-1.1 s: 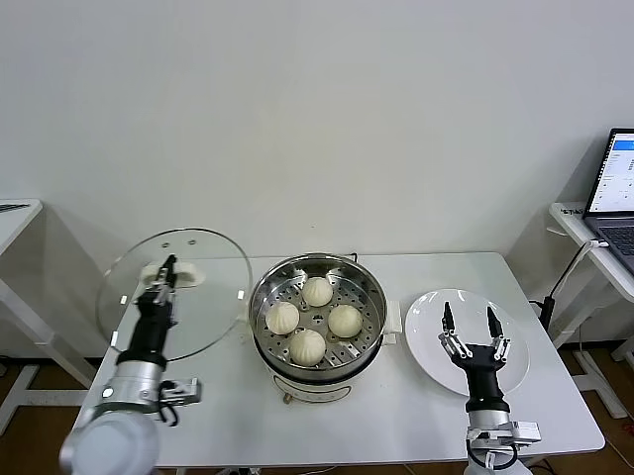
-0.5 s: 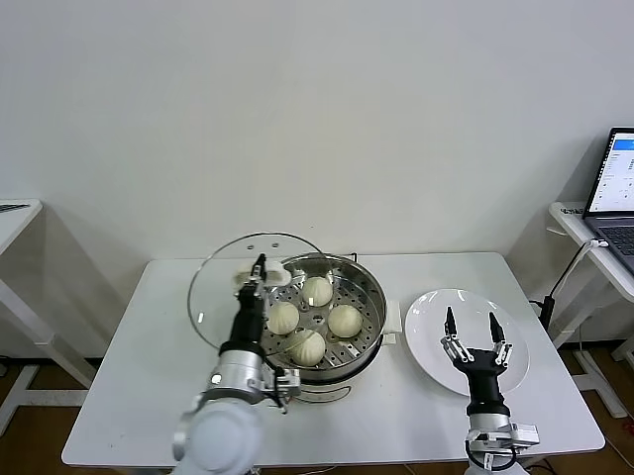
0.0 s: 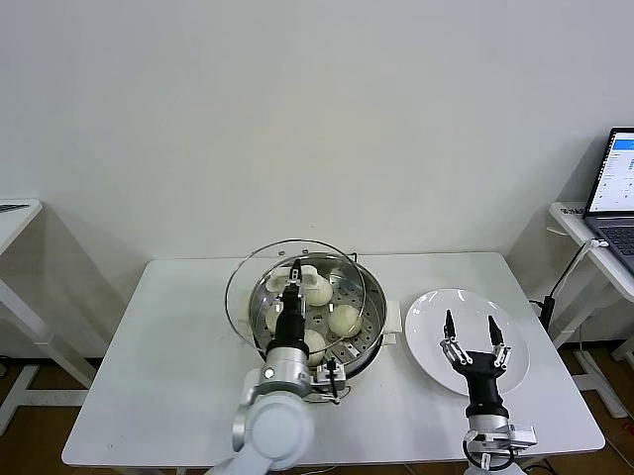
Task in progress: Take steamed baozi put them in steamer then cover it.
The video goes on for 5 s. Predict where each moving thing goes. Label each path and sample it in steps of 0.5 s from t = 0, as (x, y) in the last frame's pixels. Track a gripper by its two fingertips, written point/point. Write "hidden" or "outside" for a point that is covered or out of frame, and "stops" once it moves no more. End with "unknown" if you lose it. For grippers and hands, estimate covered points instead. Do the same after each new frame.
glass lid with white handle: (295, 298) (314, 304) (319, 306) (319, 307) (319, 308) stops
robot's left gripper: (295, 260)/(296, 264) (316, 267)/(316, 271) (323, 268)/(323, 272) (324, 270)/(324, 274) (324, 274)/(324, 278) (324, 273)/(324, 277) (323, 273)/(323, 277) (322, 275)/(322, 279) (320, 272)/(320, 288) (306, 274)/(310, 300) (237, 267)/(269, 291)
robot's right gripper: (495, 319)/(453, 313) (494, 321)/(453, 315) (491, 319)/(451, 314) (487, 320)/(447, 315) (486, 320)/(445, 315) stops

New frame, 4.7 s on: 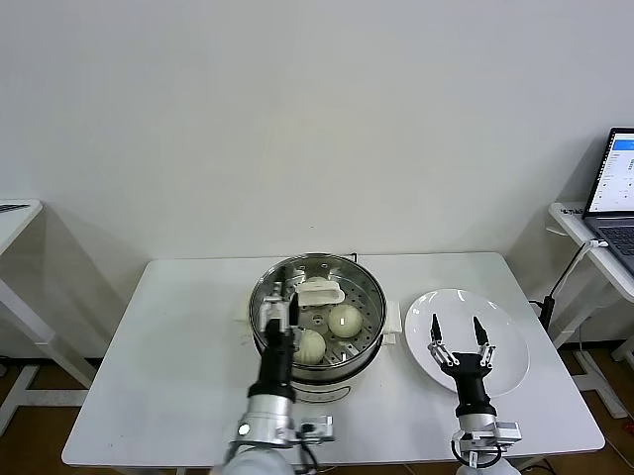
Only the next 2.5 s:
robot's left gripper: (290, 272)/(300, 298) (192, 269)/(236, 290) (142, 295)/(193, 304) (133, 305)/(184, 311) (137, 310)/(187, 316) (135, 311)/(186, 317)
robot's right gripper: (479, 320)/(438, 318) (483, 315)/(442, 313) (479, 307)/(437, 305) stops

